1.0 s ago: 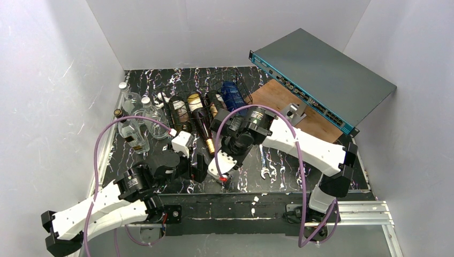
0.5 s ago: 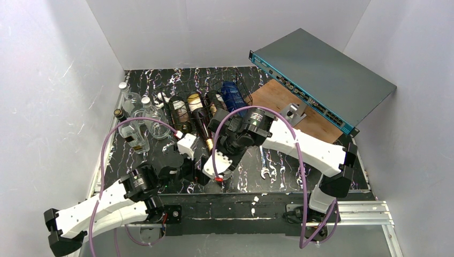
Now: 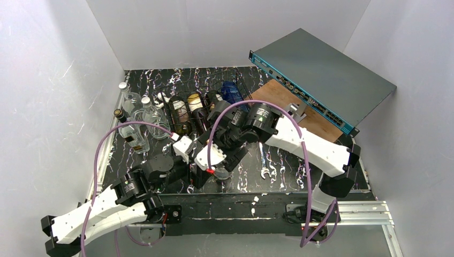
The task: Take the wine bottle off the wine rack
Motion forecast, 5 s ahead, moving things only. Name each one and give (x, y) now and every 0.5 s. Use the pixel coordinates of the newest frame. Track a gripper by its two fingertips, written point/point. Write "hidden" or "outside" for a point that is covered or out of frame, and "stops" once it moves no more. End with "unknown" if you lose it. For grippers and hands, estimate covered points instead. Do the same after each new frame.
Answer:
clear round glass bottle: (222, 163) (222, 163) (222, 163) (216, 165) (208, 166) (201, 168) hidden hidden (156, 144) stops
left gripper: (198, 187)/(201, 166) (201, 187)/(209, 170) (213, 180)/(226, 165) (209, 175)/(222, 160) (201, 171)/(213, 156) (192, 165)/(203, 152) (171, 153)/(184, 148) (154, 143)/(169, 144) (148, 139)/(163, 140) (147, 139)/(163, 140) (150, 149)/(163, 146)
right gripper: (212, 165)/(231, 169) (242, 150)/(247, 138) (252, 155)/(248, 142) stops

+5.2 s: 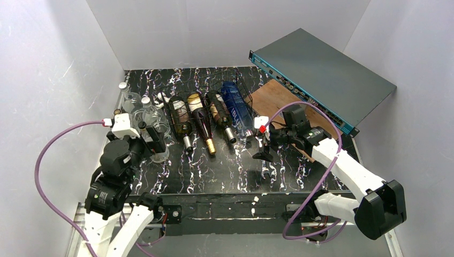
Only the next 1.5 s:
left gripper: (152, 153)/(164, 149) (157, 159)/(172, 154) (179, 157)/(190, 152) (209, 157)/(212, 148)

